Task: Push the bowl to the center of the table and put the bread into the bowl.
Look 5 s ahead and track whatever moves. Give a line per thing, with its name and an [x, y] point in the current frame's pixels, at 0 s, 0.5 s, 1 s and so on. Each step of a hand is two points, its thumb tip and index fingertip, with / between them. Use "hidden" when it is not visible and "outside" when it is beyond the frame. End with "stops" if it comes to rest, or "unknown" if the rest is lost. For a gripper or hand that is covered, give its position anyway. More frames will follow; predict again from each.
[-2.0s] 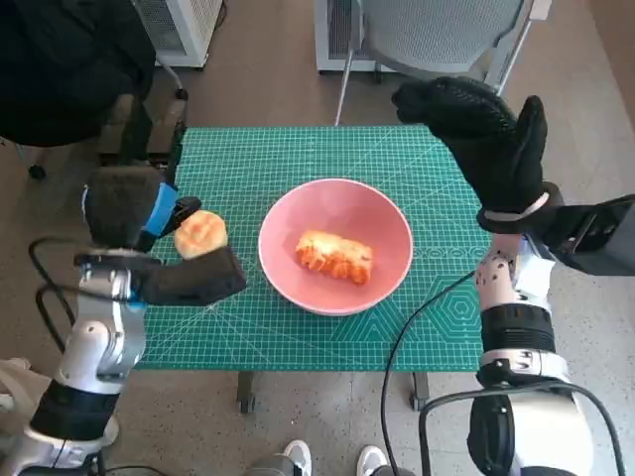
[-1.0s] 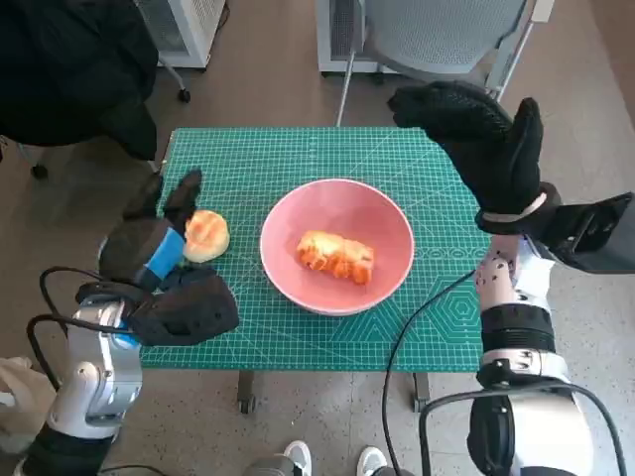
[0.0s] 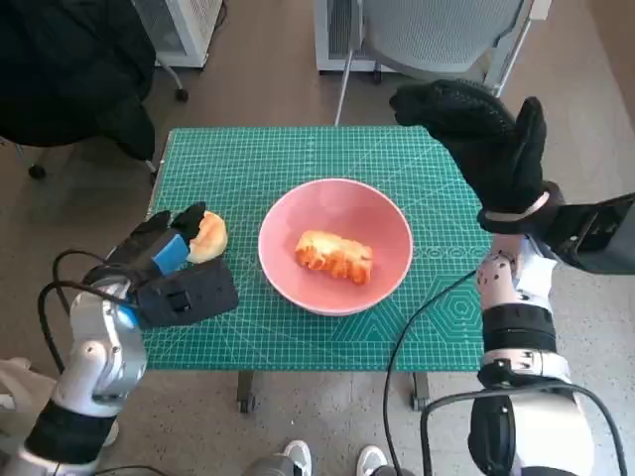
round bread bun: [201, 236] [201, 236] [201, 236] [201, 236] hidden hidden [203, 233] [201, 223] [198, 213] [197, 201] [214, 182]
left robot hand: [208, 278]/[203, 204] [210, 266]/[206, 195] [210, 263]/[209, 190] [206, 262]/[211, 185] [201, 265]/[215, 195] [202, 267]/[217, 201] [204, 257]/[218, 205] [203, 246]/[217, 197] [201, 235]/[216, 189] [199, 223]/[218, 176] [204, 209]/[238, 149]
right robot hand: [532, 100]/[394, 100] [531, 100]/[393, 100] [535, 99]/[396, 100] [537, 100]/[397, 102] [537, 105]/[399, 106] [539, 106]/[399, 107] [540, 106]/[400, 107] [536, 106]/[398, 109] [533, 107]/[396, 110] [529, 107]/[394, 112] [527, 107]/[392, 113]

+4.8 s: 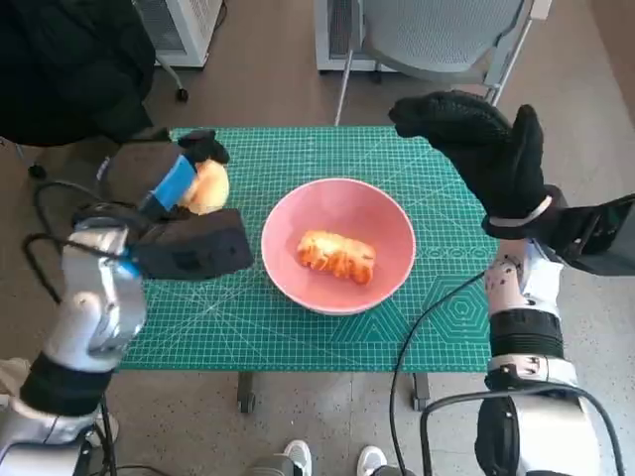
round bread bun: [201, 186] [240, 181] [310, 198] [327, 207] [345, 216] [363, 224] [345, 229] [339, 229] stops
left robot hand: [196, 212]/[224, 157] [224, 208]/[266, 146] [290, 223]/[337, 167] [308, 231]/[350, 171] [325, 240]/[362, 175] [343, 248]/[375, 179] [345, 240]/[379, 156] [352, 217]/[369, 118] [320, 186]/[326, 81] [255, 168]/[263, 55] [239, 172]/[245, 46]
right robot hand: [527, 107]/[393, 113] [527, 106]/[391, 113] [526, 106]/[389, 112] [532, 107]/[394, 110] [538, 109]/[398, 108] [544, 110]/[403, 106] [542, 111]/[402, 107] [544, 110]/[404, 104] [543, 104]/[400, 91] [528, 102]/[383, 80] [518, 103]/[379, 81]

